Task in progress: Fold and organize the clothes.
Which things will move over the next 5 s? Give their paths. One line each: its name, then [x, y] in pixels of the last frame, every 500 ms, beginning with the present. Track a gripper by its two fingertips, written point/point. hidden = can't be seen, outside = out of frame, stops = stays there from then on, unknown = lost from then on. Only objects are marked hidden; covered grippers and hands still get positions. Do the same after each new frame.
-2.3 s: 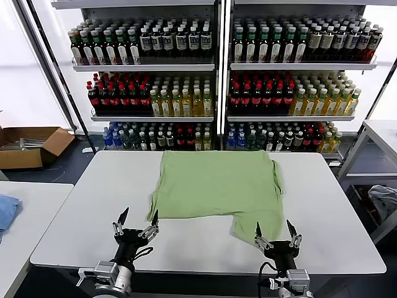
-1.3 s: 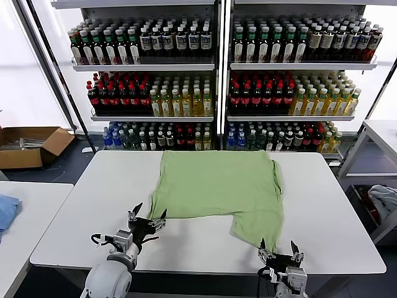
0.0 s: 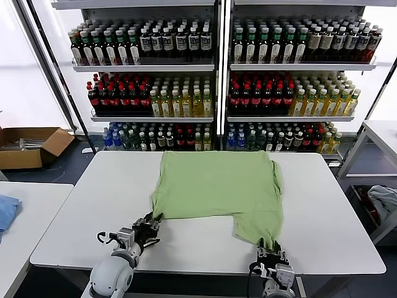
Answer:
light green polo shirt: [221, 188] [221, 190] [221, 186] [220, 179] [219, 176] stops
robot's left gripper: [155, 216]/[160, 217] [159, 219]/[160, 219] [157, 200]/[158, 200] [161, 184]/[162, 184] [166, 172]/[167, 172] [160, 171]/[167, 171] [149, 174]/[168, 173] [149, 181]/[170, 181] [149, 182]/[169, 182] [151, 184]/[164, 184] [159, 188]/[161, 188]
robot's right gripper: [272, 247]/[263, 245] [270, 239]/[268, 239] [274, 211]/[272, 211] [269, 183]/[267, 183] [264, 170]/[263, 170] [261, 168]/[253, 168] [273, 171]/[253, 169] [291, 185]/[268, 183] [294, 190]/[271, 187] [286, 194]/[271, 192] [278, 197]/[276, 197]

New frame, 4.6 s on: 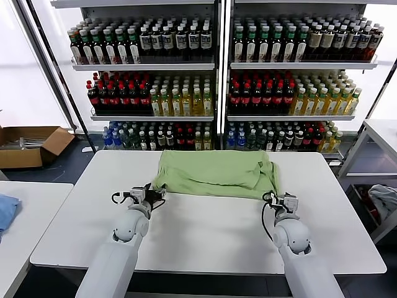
light green polo shirt: [218, 173] [219, 175] [220, 178] [218, 192] [219, 209] [219, 211] stops
robot's left gripper: [153, 184]/[164, 185] [159, 189]/[160, 189] [160, 196]/[161, 196] [152, 212]/[153, 212] [151, 235]/[153, 236] [141, 224]/[161, 227] [138, 198]/[165, 202] [146, 174]/[168, 177] [148, 169]/[168, 172] [146, 173]/[165, 176] [148, 177]/[165, 179]
robot's right gripper: [284, 195]/[272, 193] [278, 197]/[277, 197] [278, 202]/[276, 202] [280, 223]/[278, 223] [288, 244]/[283, 243] [310, 230]/[287, 226] [306, 189]/[280, 185] [283, 155]/[261, 154] [271, 154]/[251, 153] [263, 159]/[244, 158] [262, 165]/[243, 164]

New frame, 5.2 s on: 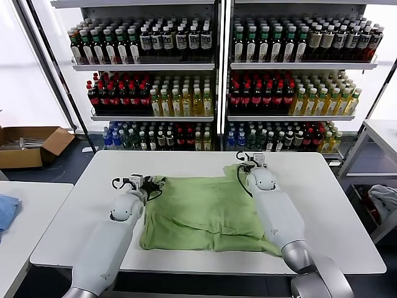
light green polo shirt: [217, 212] [215, 212] [214, 211] [214, 210] [213, 215] [215, 223] [217, 225] stops
robot's left gripper: [151, 179]/[164, 180] [158, 184]/[160, 184] [157, 177]/[158, 177] [157, 171]/[158, 171] [158, 183]/[159, 184] [159, 203]/[161, 203] [159, 209]/[161, 209] [153, 208]/[165, 211] [144, 206]/[167, 210] [139, 213]/[162, 214] [141, 219]/[158, 218]
robot's right gripper: [260, 167]/[245, 166] [256, 171]/[252, 171] [257, 163]/[256, 163] [263, 158]/[262, 158] [271, 176]/[270, 176] [282, 204]/[280, 203] [281, 217]/[279, 217] [287, 225]/[278, 224] [302, 217]/[276, 213] [305, 214]/[277, 210] [305, 215]/[276, 211]

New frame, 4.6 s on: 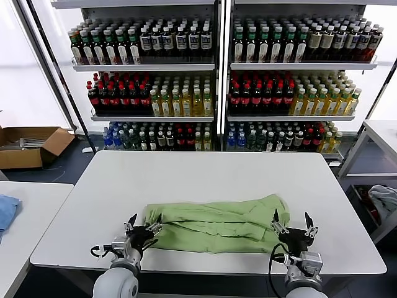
light green polo shirt: [217, 226] [218, 226] [218, 226] [173, 220] [145, 217] [153, 217] [162, 218] [165, 217] [169, 217] stops
robot's left gripper: [138, 214]/[161, 214] [143, 220]/[157, 219] [153, 222]/[155, 222] [113, 206]/[115, 206] [74, 185]/[76, 185] [136, 198]/[138, 198] [180, 205]/[181, 205] [190, 203]/[193, 204] [203, 209]/[219, 212] [189, 188]/[211, 189] [133, 194]/[156, 193]
robot's right gripper: [305, 214]/[277, 210] [305, 215]/[277, 211] [304, 215]/[276, 211] [301, 211]/[274, 208] [306, 212]/[278, 208] [316, 216]/[286, 211] [322, 225]/[291, 219] [319, 229]/[288, 223] [313, 229]/[283, 223] [303, 225]/[275, 221] [298, 214]/[270, 211]

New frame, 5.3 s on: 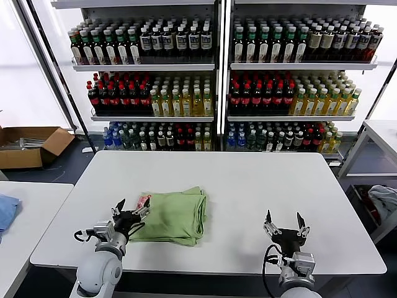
light green polo shirt: [169, 217] [169, 217] [169, 217] [156, 214] [136, 210] [90, 201] [127, 197] [162, 202] [185, 209] stops
robot's left gripper: [126, 199]/[149, 198] [126, 209]/[149, 208] [138, 214]/[150, 214] [147, 214]/[148, 214] [104, 199]/[106, 199] [54, 178]/[57, 179] [131, 182]/[133, 182] [183, 192]/[185, 193] [207, 185]/[219, 188] [180, 182]/[203, 186] [147, 191]/[171, 194]
robot's right gripper: [297, 214]/[269, 211] [296, 215]/[268, 212] [296, 216]/[268, 213] [297, 214]/[269, 211] [297, 212]/[269, 209] [299, 214]/[272, 211] [305, 221]/[277, 216] [306, 225]/[277, 220] [299, 224]/[272, 220] [263, 216]/[239, 210] [230, 222]/[210, 214]

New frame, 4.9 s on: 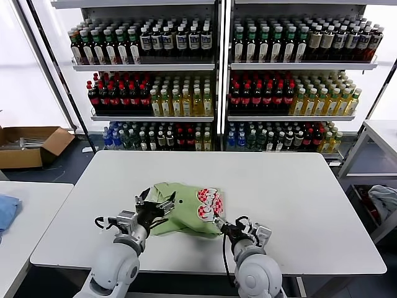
light green polo shirt: [187, 209] [187, 209] [189, 210] [215, 210] [231, 210] stops
robot's left gripper: [152, 189]/[176, 192] [133, 196]/[156, 201] [136, 204]/[159, 210] [142, 203]/[165, 208] [139, 197]/[164, 200] [138, 199]/[163, 201] [140, 202]/[165, 204] [142, 205]/[166, 207] [138, 208]/[163, 210] stops
robot's right gripper: [235, 221]/[214, 213] [216, 222]/[202, 216] [216, 219]/[214, 218] [255, 214]/[254, 213] [273, 200]/[258, 199] [264, 218]/[239, 218] [262, 229]/[238, 227] [265, 211]/[239, 209] [262, 192]/[238, 189] [258, 198]/[236, 196] [261, 197]/[239, 194]

